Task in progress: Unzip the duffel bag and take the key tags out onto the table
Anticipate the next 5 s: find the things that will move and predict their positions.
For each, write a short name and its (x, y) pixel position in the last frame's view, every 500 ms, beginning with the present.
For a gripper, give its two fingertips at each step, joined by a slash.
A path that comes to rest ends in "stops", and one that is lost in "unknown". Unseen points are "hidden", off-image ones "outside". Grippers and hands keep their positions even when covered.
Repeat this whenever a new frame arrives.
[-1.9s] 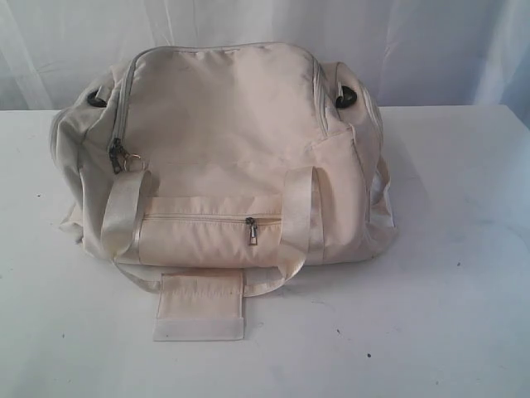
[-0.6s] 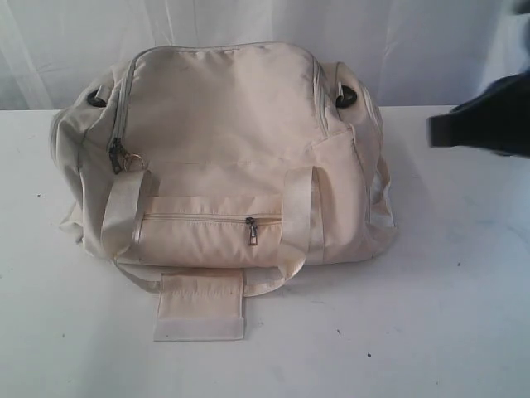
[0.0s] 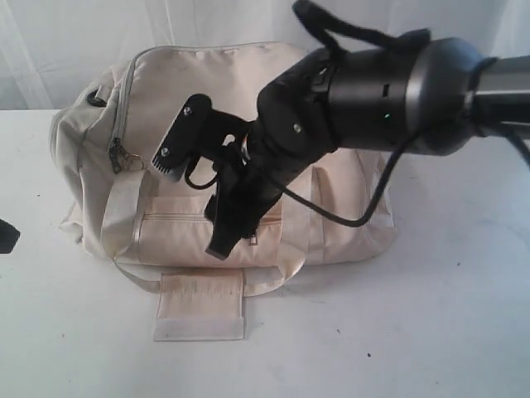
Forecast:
beige duffel bag: (224, 167) (224, 167) (228, 176) (231, 202) (233, 229) stops
robot's left gripper: (10, 240)/(13, 240) (24, 232)/(27, 233) (24, 232)/(27, 232) (24, 232)/(27, 232) (24, 232)/(27, 233) (25, 232)/(28, 233) (25, 233)/(28, 234) stops
robot's right gripper: (220, 228)/(239, 187) (215, 252)/(225, 215) (238, 255)/(240, 251) (240, 336)/(242, 331) (220, 371)/(229, 355) (102, 245)/(151, 196) (92, 266)/(122, 224) (102, 229)/(103, 227) (111, 199)/(112, 197) (107, 201)/(109, 199) (108, 223)/(118, 210)

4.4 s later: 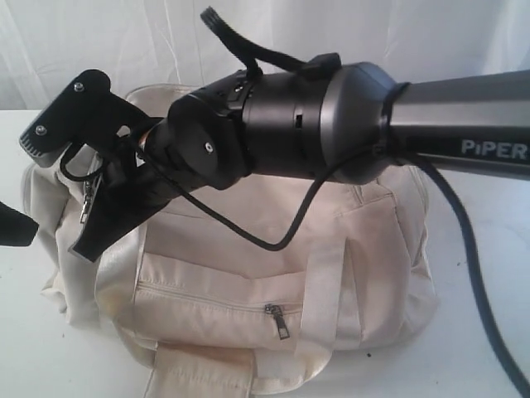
robot's right gripper: (107, 196)/(108, 194) (109, 218)/(114, 212) (106, 230)/(120, 212) (110, 233)/(123, 215) (116, 250)/(138, 209) (100, 240)/(119, 205) (103, 239)/(115, 217) (106, 213)/(107, 211) (119, 196)/(120, 194) (120, 214)/(129, 192) (147, 233)/(158, 198)

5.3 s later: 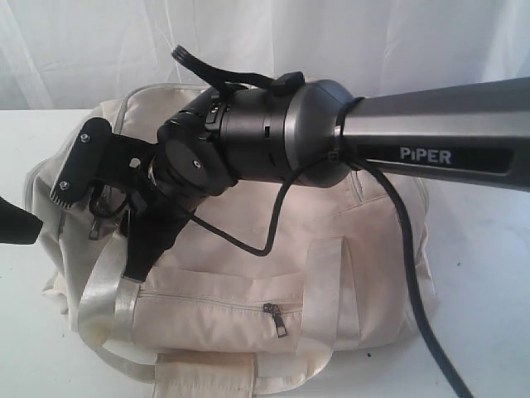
robot's left gripper: (33, 231)/(36, 231) (33, 231)/(36, 231) (33, 231)/(36, 231) (33, 231)/(36, 231) (35, 235)/(37, 235) (49, 231)/(52, 232) (61, 146)/(97, 160) (139, 146)/(175, 165) (77, 122)/(122, 143) outside/(42, 168) outside
robot's right gripper: (137, 235)/(151, 201) (126, 244)/(142, 211) (113, 244)/(132, 212) (117, 241)/(131, 216) (118, 195)/(131, 169) (126, 144)/(140, 122) (155, 105)/(170, 87) (170, 124)/(183, 106) (152, 119)/(168, 102) (152, 107)/(168, 90) (152, 115)/(169, 97)

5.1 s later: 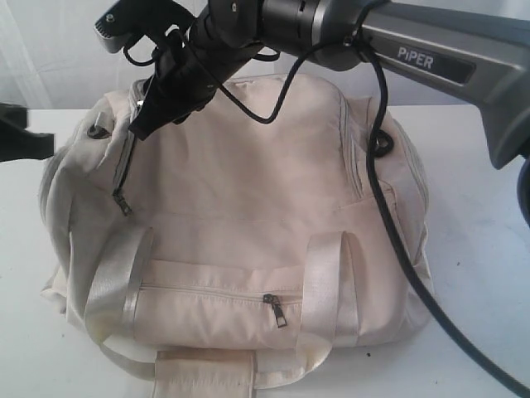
robot's left gripper: (12, 113)/(26, 114) (74, 260)/(78, 260) (96, 188)/(146, 196) (115, 196)/(149, 202) (149, 221)/(152, 222) (121, 280)/(124, 280) (120, 278)/(123, 279) (120, 279)/(123, 279) (123, 283)/(125, 284) (122, 292)/(125, 292) (118, 259)/(143, 266)
robot's right gripper: (152, 115)/(169, 98) (155, 119)/(172, 102) (151, 113)/(167, 95) (148, 113)/(161, 95) (150, 115)/(159, 103) (151, 100)/(151, 100) (116, 151)/(128, 128) (89, 139)/(114, 123) (98, 166)/(123, 151) (115, 98)/(115, 98) (232, 96)/(249, 90)

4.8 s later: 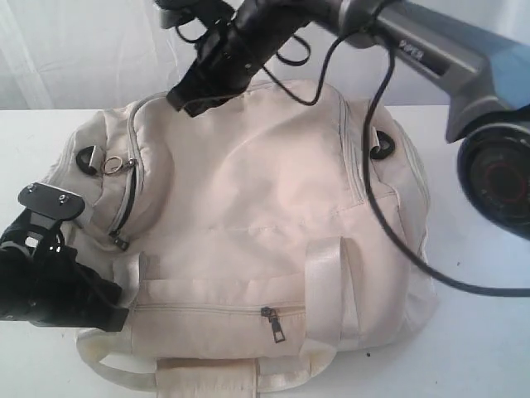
beige duffel bag: (241, 228) (239, 228) (239, 228) (239, 228) (241, 233) (248, 240) (255, 245) stops
robot's left gripper: (117, 291)/(120, 292) (138, 193)/(181, 206) (33, 176)/(84, 181) (64, 222)/(108, 221) (87, 242)/(90, 242) (71, 285)/(74, 285) (41, 194)/(97, 195) (113, 215)/(129, 216) (117, 212)/(120, 213) (73, 149)/(111, 157) (105, 195)/(149, 218)
robot's right gripper: (192, 109)/(193, 108) (271, 71)/(311, 65) (350, 95)/(397, 86) (329, 191)/(366, 185) (369, 196)/(373, 195) (405, 227)/(409, 226) (414, 222)/(418, 221) stops

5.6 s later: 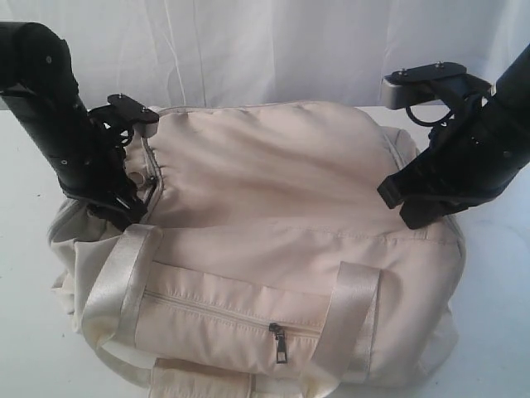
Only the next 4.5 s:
beige duffel bag: (256, 245) (255, 248) (250, 255) (251, 255) (252, 253) (250, 253) (249, 253) (249, 253) (249, 253) (251, 247)
robot's left gripper: (114, 211)/(138, 225) (103, 206)/(109, 209) (83, 217)/(89, 221) (87, 216)/(93, 219) (93, 202)/(102, 208) (59, 166)/(81, 180) outside outside outside outside
robot's right gripper: (409, 222)/(414, 221) (411, 224)/(416, 223) (404, 233)/(411, 231) (385, 193)/(426, 177) (288, 121)/(323, 106) (202, 132)/(237, 114) (99, 174)/(132, 130) (102, 188)/(134, 147) (111, 170)/(112, 169) (119, 108)/(120, 107)

